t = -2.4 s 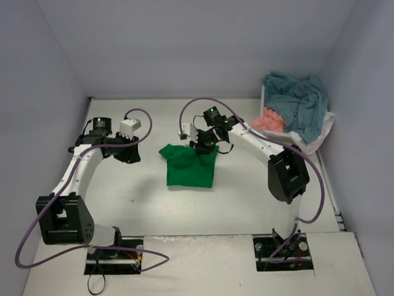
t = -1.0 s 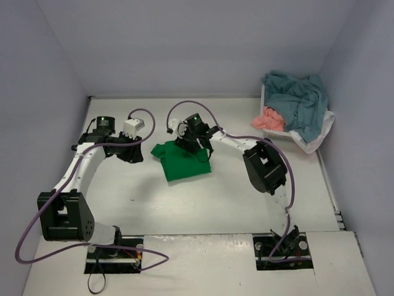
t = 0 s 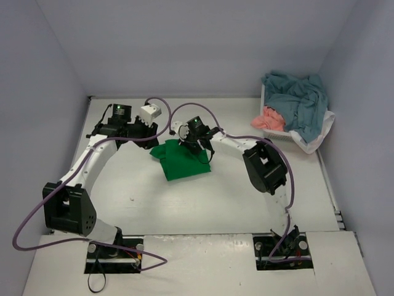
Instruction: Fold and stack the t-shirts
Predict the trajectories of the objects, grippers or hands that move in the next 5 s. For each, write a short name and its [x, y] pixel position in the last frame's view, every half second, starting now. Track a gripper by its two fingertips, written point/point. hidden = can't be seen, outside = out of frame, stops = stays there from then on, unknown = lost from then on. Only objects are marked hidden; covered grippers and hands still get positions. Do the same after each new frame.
robot's left gripper: [154, 142]/[158, 144] [158, 140]/[161, 143] [170, 146]/[172, 148] [179, 158]/[180, 158] [180, 156]/[182, 157] [178, 150]/[180, 152] [153, 147]/[162, 148] [157, 164]/[165, 161] [162, 166]/[168, 162] [166, 165]/[171, 160] [167, 162]/[173, 158]
robot's right gripper: [190, 150]/[191, 149] [192, 149]/[196, 143] [210, 124]/[212, 122] [229, 116]/[229, 116] [227, 118]/[229, 117] [228, 119]/[230, 118] [226, 123]/[232, 118] [225, 123]/[231, 118] [199, 149]/[200, 148] [191, 171]/[191, 171] [187, 165]/[187, 165]

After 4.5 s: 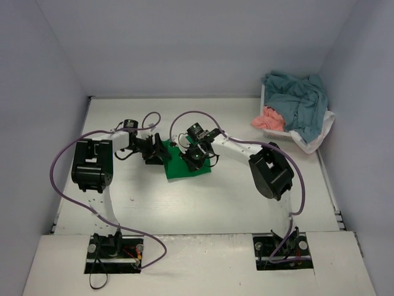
green t-shirt: [185, 156] [184, 155] [184, 155] [184, 155] [185, 155] [176, 150] [160, 143] [138, 135] [123, 129] [116, 125] [109, 124]
robot's left gripper: [166, 165]/[171, 160] [167, 162]/[173, 158] [168, 163]/[173, 158] [172, 161]/[177, 157] [179, 159]/[179, 159] [167, 150]/[167, 150] [149, 145]/[149, 144] [126, 137]/[126, 137] [112, 131]/[112, 131] [104, 129]/[105, 129] [97, 127]/[97, 127]
robot's right gripper: [191, 171]/[191, 171] [187, 165]/[187, 165] [186, 149]/[186, 149] [184, 157]/[184, 157] [184, 157]/[184, 157] [189, 144]/[189, 144] [202, 132]/[202, 132] [202, 134]/[202, 134] [200, 135]/[200, 135] [200, 136]/[200, 136] [200, 139]/[200, 139]

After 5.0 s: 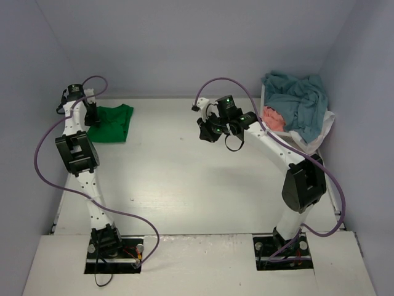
teal t-shirt: [298, 102] [298, 102] [298, 102] [298, 102] [298, 102] [298, 102] [298, 102] [298, 102] [298, 102] [294, 101] [284, 96]
salmon pink t-shirt: [270, 121] [270, 121] [270, 121] [270, 121] [270, 121] [270, 121] [270, 121] [270, 121] [271, 121] [272, 119] [262, 111]
white t-shirt: [311, 132] [311, 132] [311, 132] [311, 132] [311, 132] [311, 132] [311, 132] [311, 132] [311, 132] [306, 129] [282, 123]
white plastic laundry basket: [292, 113] [292, 113] [292, 113] [292, 113] [292, 113] [292, 113] [292, 113] [292, 113] [292, 113] [291, 113] [279, 119]
robot's left gripper: [97, 127]/[97, 127] [92, 127]/[103, 125] [85, 115]/[98, 114] [100, 104]/[113, 104] [158, 123]/[168, 128] [166, 136]/[175, 144] [163, 138]/[172, 146] [163, 137]/[171, 145] [162, 137]/[171, 145] [158, 140]/[167, 148] [154, 142]/[163, 149]
robot's right gripper: [200, 138]/[200, 138] [200, 139]/[200, 139] [200, 139]/[200, 139] [209, 129]/[209, 129] [257, 117]/[265, 115] [275, 117]/[282, 116] [279, 115]/[287, 114] [287, 119]/[295, 118] [291, 122]/[291, 122] [292, 107]/[293, 107] [290, 69]/[290, 69]

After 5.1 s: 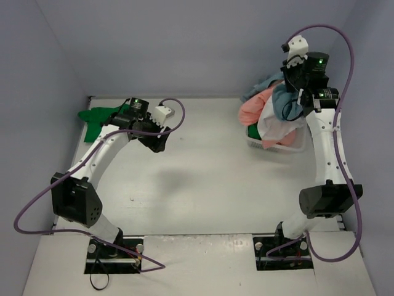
teal t-shirt: [282, 96] [283, 111] [282, 112] [282, 112] [282, 112] [282, 112] [282, 112] [282, 109] [283, 97] [280, 82] [275, 78]
salmon pink t-shirt: [260, 110] [262, 121] [261, 125] [260, 126] [260, 126] [260, 126] [260, 126] [259, 126] [257, 126] [250, 129] [244, 133]
white t-shirt: [277, 122] [276, 132] [276, 132] [276, 132] [276, 132] [276, 132] [276, 132] [275, 130] [272, 126] [265, 127] [258, 130]
white plastic laundry basket: [276, 120] [276, 120] [276, 120] [276, 120] [276, 120] [276, 120] [276, 120] [276, 120] [275, 121] [268, 122] [260, 122]
robot's right gripper: [290, 77]/[290, 77] [282, 104]/[288, 103] [277, 116]/[282, 114] [274, 111]/[285, 107] [275, 91]/[287, 88] [258, 96]/[269, 92] [261, 97]/[261, 97] [263, 87]/[263, 87] [278, 45]/[278, 45] [293, 12]/[293, 12] outside

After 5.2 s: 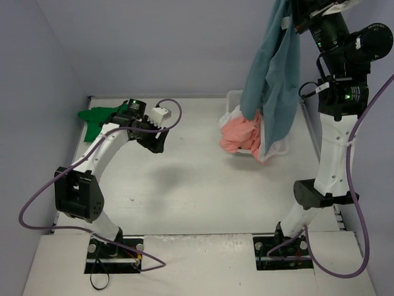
teal t-shirt: [273, 76] [260, 84] [251, 107] [214, 144] [223, 152] [227, 154] [227, 154] [227, 154] [227, 154] [226, 151] [224, 147]
robot's left gripper: [152, 145]/[162, 151] [150, 147]/[160, 152] [143, 138]/[154, 143] [149, 108]/[160, 117] [152, 115]/[161, 129] [146, 119]/[157, 132] [160, 124]/[169, 135] [194, 144]/[200, 154] [203, 141]/[209, 149] [214, 147]/[214, 147] [210, 129]/[210, 129]
robot's right gripper: outside outside [237, 32]/[237, 32] [166, 114]/[166, 114] [154, 144]/[154, 144] [167, 151]/[174, 138] [237, 106]/[252, 99] [277, 94]/[295, 91] [285, 98]/[303, 96] [282, 103]/[297, 101] [277, 107]/[291, 106]

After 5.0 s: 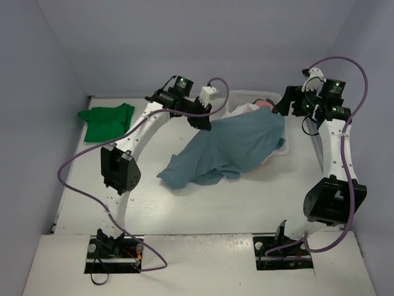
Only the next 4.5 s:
teal t-shirt: [225, 147] [192, 132] [158, 116] [155, 123] [160, 130] [153, 132] [160, 137] [173, 141] [191, 145] [220, 176]
salmon pink t-shirt: [242, 136] [240, 134] [238, 133] [243, 131] [250, 128] [259, 121] [277, 115] [283, 114] stops
white t-shirt: [254, 132] [255, 133] [257, 133] [260, 128] [266, 122] [276, 116] [294, 112] [299, 113] stops
white plastic laundry basket: [257, 123] [257, 123] [257, 123] [259, 122] [264, 119] [273, 114] [288, 109] [292, 108] stops
robot's left gripper: [210, 129]/[210, 129] [202, 80]/[202, 80] [147, 52]/[147, 52] [142, 80]/[142, 80] [148, 88]/[148, 88] [152, 94]/[152, 94] [153, 96]/[153, 96] [177, 103]/[177, 103] [193, 90]/[193, 90] [235, 136]/[235, 136]
robot's right gripper: [277, 107]/[291, 107] [258, 118]/[271, 116] [244, 124]/[254, 120] [220, 140]/[220, 140] [217, 138]/[217, 138] [231, 130]/[231, 130] [251, 127]/[251, 127] [229, 133]/[237, 128] [234, 125]/[244, 121] [246, 119]/[257, 117]

